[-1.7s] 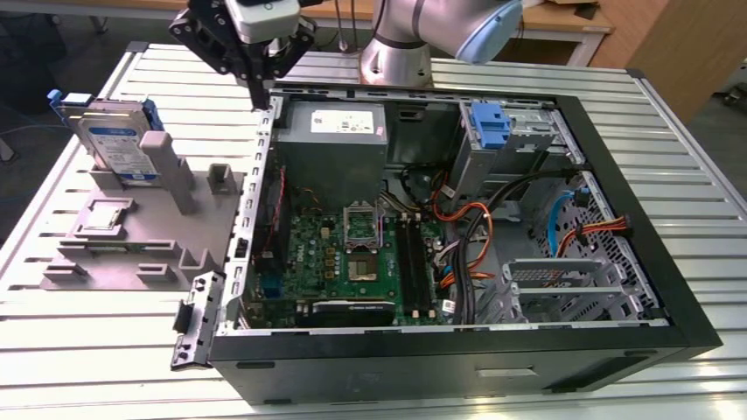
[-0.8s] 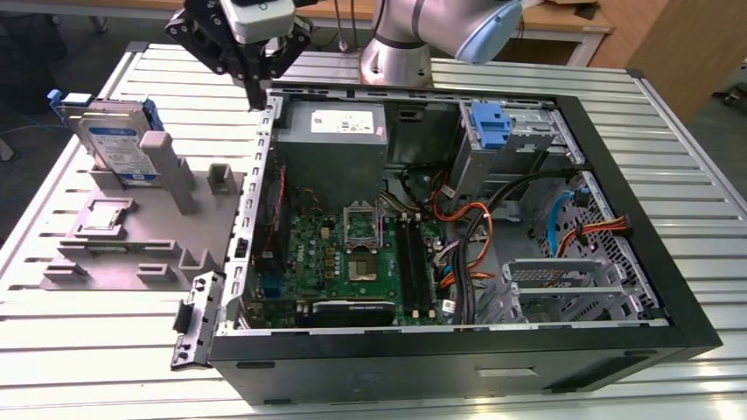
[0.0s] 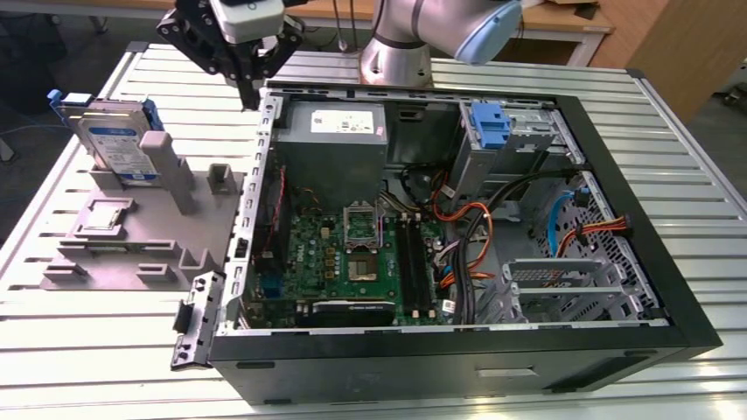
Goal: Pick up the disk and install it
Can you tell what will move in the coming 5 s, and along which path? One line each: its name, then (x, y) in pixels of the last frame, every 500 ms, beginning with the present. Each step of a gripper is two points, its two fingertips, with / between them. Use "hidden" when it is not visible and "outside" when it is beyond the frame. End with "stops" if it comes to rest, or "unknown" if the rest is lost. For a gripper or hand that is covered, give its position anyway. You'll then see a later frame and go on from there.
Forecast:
gripper: (256, 108)/(255, 108) (251, 108)/(251, 108) (249, 108)/(249, 108) (247, 108)/(246, 108) (245, 108)/(245, 108) (243, 108)/(242, 108) (241, 108)/(240, 108) (238, 108)/(238, 108) stops

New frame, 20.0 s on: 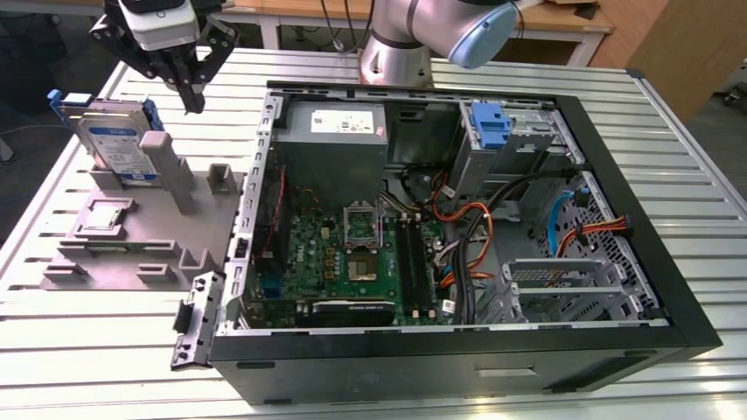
gripper: (200, 112)/(200, 112) (200, 112)/(200, 112) (200, 112)/(199, 112) (192, 111)/(192, 111) (184, 109)/(184, 109) (183, 109)/(183, 109) (182, 109)/(181, 109) (178, 109)/(178, 109) (176, 110)/(176, 110) (173, 109)/(173, 109) (169, 109)/(169, 109)

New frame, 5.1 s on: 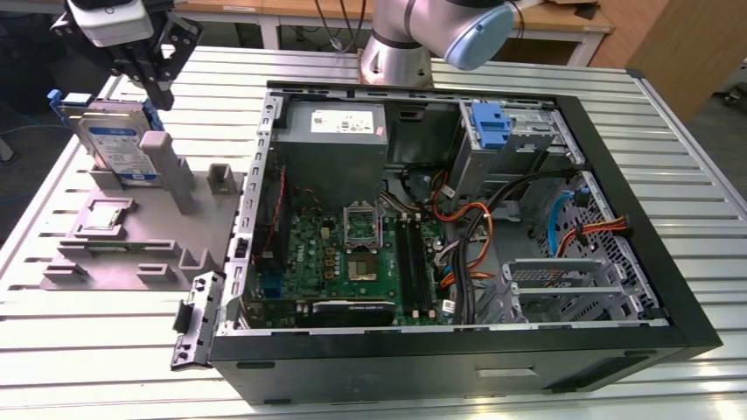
gripper: (169, 109)/(168, 109) (166, 110)/(166, 110) (164, 110)/(164, 110) (162, 110)/(162, 110) (160, 110)/(159, 110) (158, 110)/(158, 110) (156, 110)/(156, 110) (155, 110)/(154, 110) stops

